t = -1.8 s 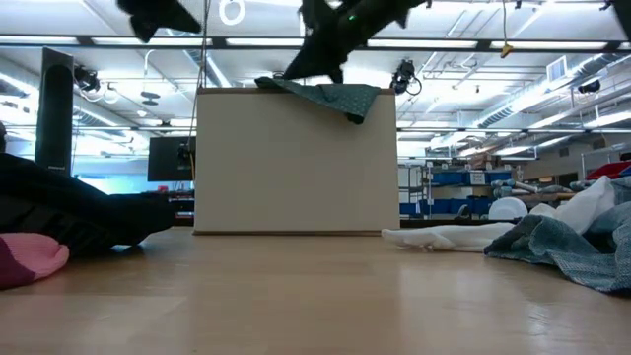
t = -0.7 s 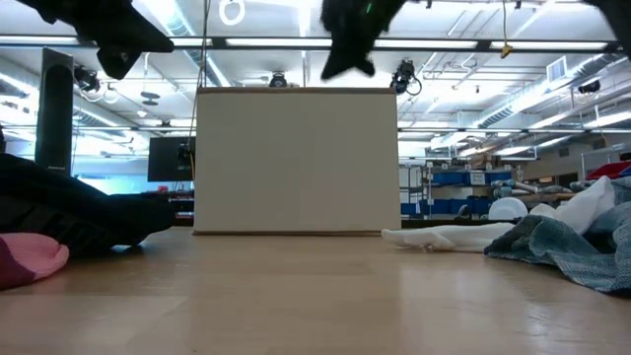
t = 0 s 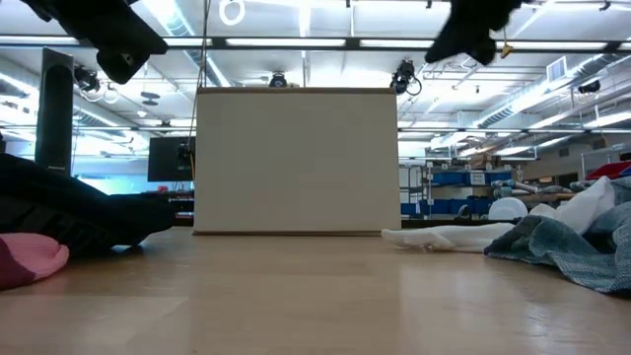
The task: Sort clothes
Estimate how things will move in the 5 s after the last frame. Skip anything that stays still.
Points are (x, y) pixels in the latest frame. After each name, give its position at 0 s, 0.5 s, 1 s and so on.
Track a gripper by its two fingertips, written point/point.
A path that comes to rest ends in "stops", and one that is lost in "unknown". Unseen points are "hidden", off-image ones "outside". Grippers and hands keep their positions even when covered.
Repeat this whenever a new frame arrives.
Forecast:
black garment: (69, 207) (69, 207) (69, 207) (69, 207) (76, 192) (176, 110) (267, 26) (297, 51) hidden hidden hidden
robot's left gripper: (167, 49)/(166, 47) (187, 60)/(184, 43) (149, 105)/(145, 88) (78, 181)/(73, 171) (63, 168)/(63, 167) outside outside outside (295, 96)/(301, 94) (321, 159)/(328, 156) (331, 160)/(339, 156)
robot's right gripper: (427, 62)/(427, 62) (431, 100)/(431, 101) (433, 96)/(433, 97) stops

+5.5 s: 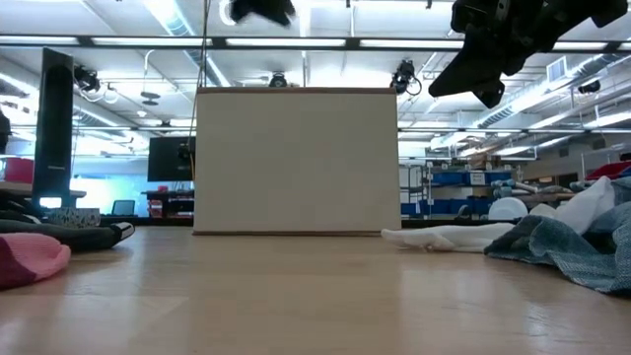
maroon and pink sock: (26, 259) (26, 259) (26, 259) (24, 258) (41, 224) (151, 86) (252, 18) hidden hidden hidden hidden
robot's left gripper: (288, 25)/(293, 15) (200, 37)/(200, 20) (122, 108)/(119, 87) (2, 226)/outside (6, 221)/(3, 221) (199, 22)/(199, 22) outside (266, 67)/(269, 67) (235, 79)/(241, 79) (173, 30)/(176, 19) outside

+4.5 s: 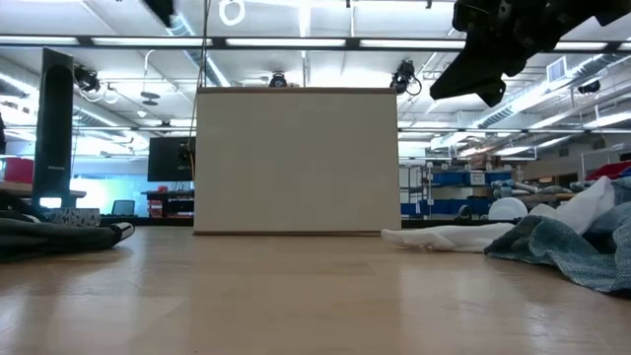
maroon and pink sock: hidden hidden hidden hidden hidden hidden (239, 41) (267, 83) hidden hidden hidden
dark gray garment: (47, 239) (47, 239) (47, 239) (51, 238) (54, 238) (61, 227) (69, 213) stops
robot's left gripper: (173, 30)/(176, 19) outside outside outside outside (108, 48)/(108, 48) outside (267, 45)/(267, 45) (260, 115)/(265, 114) (241, 94)/(246, 91) (182, 69)/(187, 62)

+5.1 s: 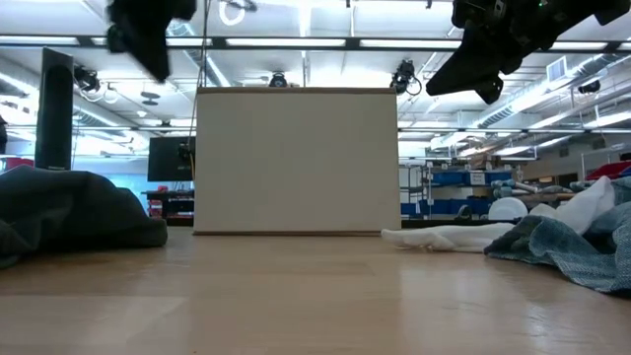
dark gray garment: (69, 213) (69, 213) (69, 215) (94, 201) (173, 140) (264, 68) hidden hidden hidden hidden hidden
robot's left gripper: (166, 84)/(171, 78) (96, 174)/(103, 172) (47, 237)/(55, 235) (124, 148)/(124, 148) outside outside outside (326, 104)/(326, 104) (313, 173)/(320, 170) (317, 131)/(324, 124) (283, 50)/(288, 41)

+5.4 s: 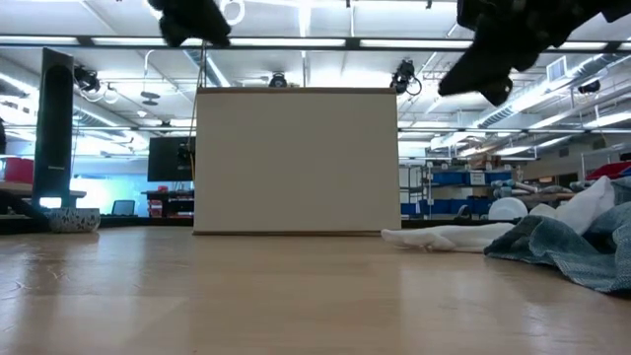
white sock: (503, 225) (498, 225) (493, 225) (426, 140) hidden hidden hidden hidden hidden hidden hidden
white sock: (568, 215) (568, 215) (568, 215) (568, 215) (568, 215) (568, 215) (568, 215) (568, 215) (568, 215) (560, 209) (546, 199)
robot's left gripper: (230, 42)/(231, 31) (204, 85)/(202, 73) (194, 127)/(192, 118) (178, 150)/(169, 142) (174, 150)/(162, 143) (172, 148)/(159, 143) (171, 152)/(158, 147) (159, 107)/(147, 101) (160, 118)/(150, 111) (154, 116)/(140, 107) (154, 117)/(141, 109)
robot's right gripper: (441, 89)/(440, 94) (496, 171)/(490, 179) (494, 247)/(490, 246) (408, 89)/(408, 90) outside (296, 63)/(297, 63) (307, 66)/(314, 71) (380, 40)/(386, 50) (469, 87)/(474, 94) (544, 193)/(553, 192) (555, 233)/(557, 232)

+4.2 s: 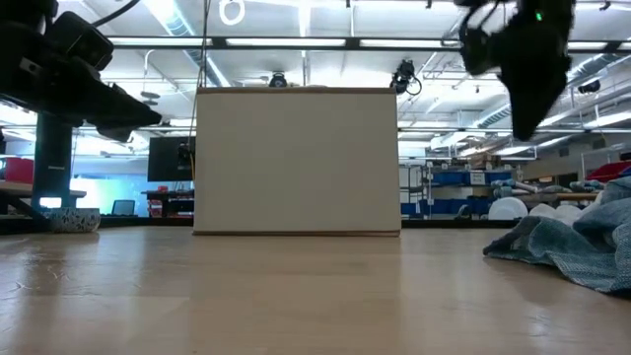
white sock: (568, 215) (554, 205) (541, 195) (471, 158) (387, 115) (304, 71) hidden hidden hidden hidden hidden
robot's right gripper: (516, 140)/(522, 143) (556, 219)/(565, 215) (529, 203)/(530, 203) (453, 54)/(453, 54) outside (292, 51)/(292, 51) (272, 149)/(280, 152) (270, 131)/(284, 141) (330, 39)/(341, 56) outside/(437, 18) (582, 86)/(600, 95)

